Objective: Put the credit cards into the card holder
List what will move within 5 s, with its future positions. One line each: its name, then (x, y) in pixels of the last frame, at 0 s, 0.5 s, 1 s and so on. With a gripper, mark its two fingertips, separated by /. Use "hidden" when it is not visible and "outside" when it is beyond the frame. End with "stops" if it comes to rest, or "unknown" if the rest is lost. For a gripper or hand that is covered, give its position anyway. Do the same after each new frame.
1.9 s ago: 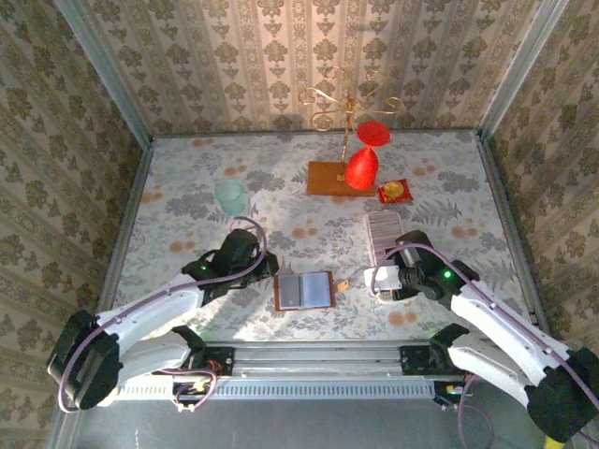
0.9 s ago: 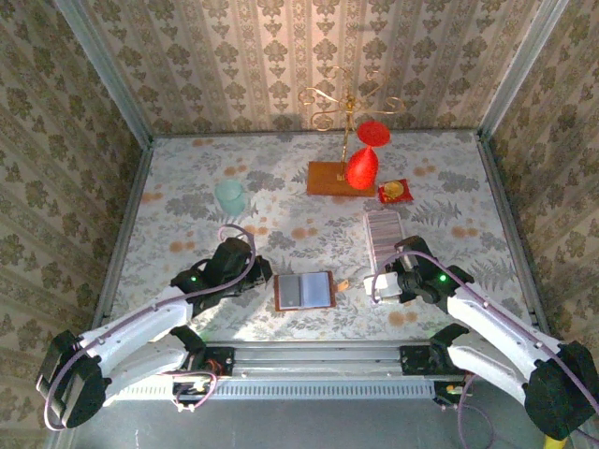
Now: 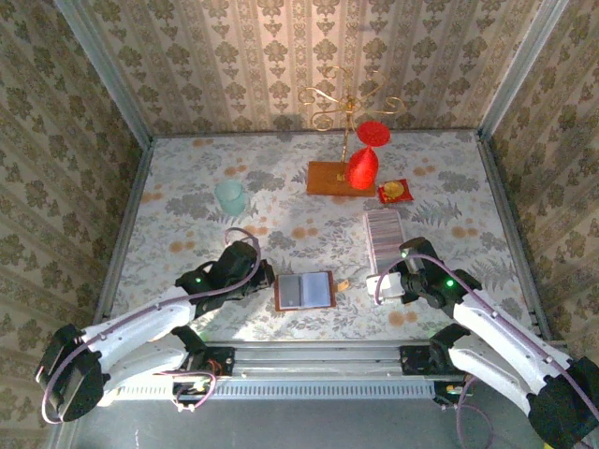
black credit card: hidden hidden hidden (373, 255) (352, 272) (332, 280) (316, 278) (310, 281) (307, 282) stops
robot's left gripper: (272, 272)/(272, 272) (272, 273)/(272, 273) (271, 273)/(271, 273) (258, 274)/(270, 269) (258, 283)/(278, 276) (267, 290)/(286, 285) (270, 292)/(289, 287) (271, 293)/(288, 288) (271, 293)/(282, 290) (274, 292)/(282, 290) (277, 291)/(283, 290)
robot's right gripper: (391, 276)/(391, 273) (394, 277)/(393, 274) (395, 275)/(395, 275) (378, 252)/(378, 252) (357, 268)/(357, 268) (336, 277)/(336, 277) (319, 274)/(319, 274) (316, 278)/(316, 278) (313, 278)/(313, 278) stops

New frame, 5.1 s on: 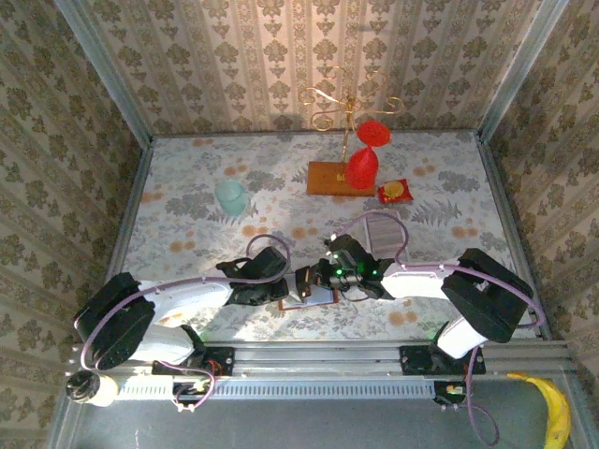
robot's right gripper: (308, 278)/(308, 278) (315, 283)/(315, 283) (312, 283)/(312, 283) (309, 283)/(309, 283) (308, 286)/(308, 286) (308, 291)/(315, 293) (314, 294)/(318, 295) (311, 296)/(311, 296) (308, 295)/(310, 295) (317, 292)/(324, 292) (320, 295)/(330, 296)

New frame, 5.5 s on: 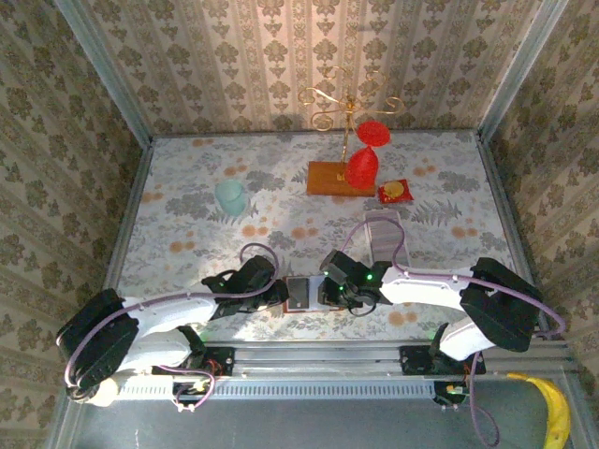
robot's left gripper: (276, 295)/(286, 292) (277, 295)/(286, 292) (277, 295)/(286, 292) (277, 294)/(286, 292) (253, 293)/(262, 289) (261, 286)/(271, 283) (266, 280)/(276, 277) stops
robot's right gripper: (323, 298)/(334, 299) (317, 295)/(327, 297) (310, 289)/(320, 292) (297, 289)/(307, 292) (284, 291)/(297, 295) (318, 246)/(331, 239) (381, 275)/(379, 246) (392, 283)/(384, 256) (392, 277)/(387, 264) (394, 273)/(392, 267) (397, 274)/(396, 273)

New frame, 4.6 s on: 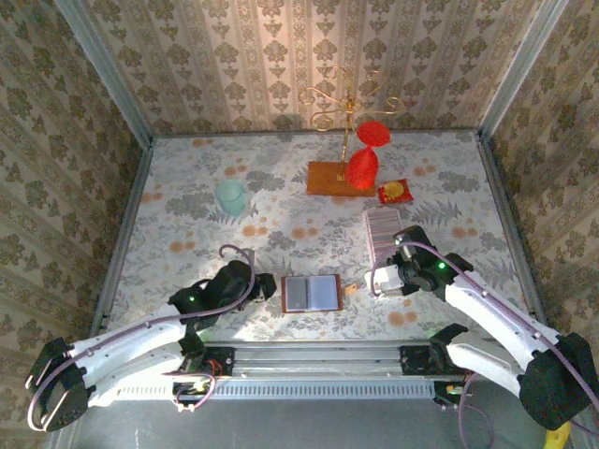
black credit card: hidden hidden hidden hidden hidden hidden hidden hidden hidden (368, 258) (350, 269)
robot's left gripper: (264, 281)/(273, 279) (264, 283)/(274, 281) (265, 283)/(274, 281) (266, 282)/(275, 280) (267, 281)/(276, 279) (267, 281)/(276, 279) (267, 281)/(276, 279) (268, 282)/(276, 280) (268, 282)/(276, 280) (264, 286)/(285, 282) (269, 289)/(294, 286)
robot's right gripper: (394, 272)/(392, 267) (398, 275)/(397, 274) (397, 277)/(396, 274) (395, 273)/(392, 263) (395, 274)/(389, 245) (393, 277)/(387, 255) (393, 271)/(391, 263) (394, 268)/(393, 265) (398, 269)/(398, 269) (381, 256)/(381, 256) (353, 273)/(353, 273)

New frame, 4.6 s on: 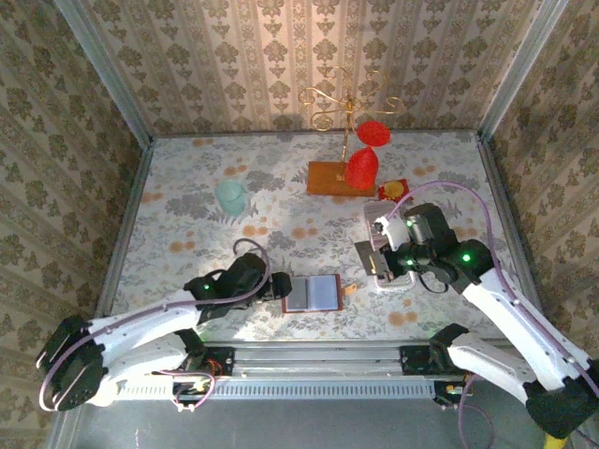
black credit card: (368, 258) (345, 272) (326, 282) (319, 287) (318, 288) (317, 287) (316, 287) (316, 289) (315, 290) (314, 292) (313, 294)
robot's left gripper: (266, 286)/(288, 282) (268, 291)/(293, 288) (275, 294)/(297, 292) (278, 296)/(295, 294) (282, 296)/(294, 295) stops
robot's right gripper: (372, 257)/(372, 257) (349, 273)/(349, 273) (331, 284)/(331, 284) (323, 287)/(323, 287) (320, 287)/(320, 287) (321, 285)/(321, 285) (321, 285)/(321, 285) (321, 289)/(321, 289) (320, 290)/(320, 290) (319, 293)/(319, 293) (316, 294)/(317, 295)

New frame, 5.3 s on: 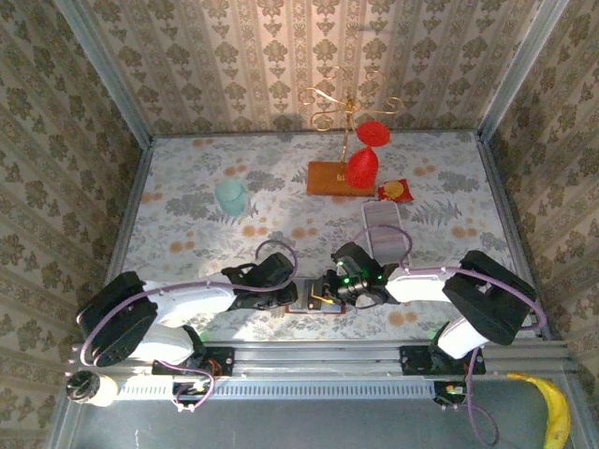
robot's right gripper: (314, 295)/(319, 297) (313, 296)/(318, 297) (312, 297)/(319, 298) (320, 297)/(321, 297) (322, 300)/(322, 300) (317, 300)/(317, 300) (316, 299)/(316, 299) (329, 297)/(340, 297) (331, 301)/(343, 302) (318, 298)/(333, 300) (309, 293)/(323, 297)

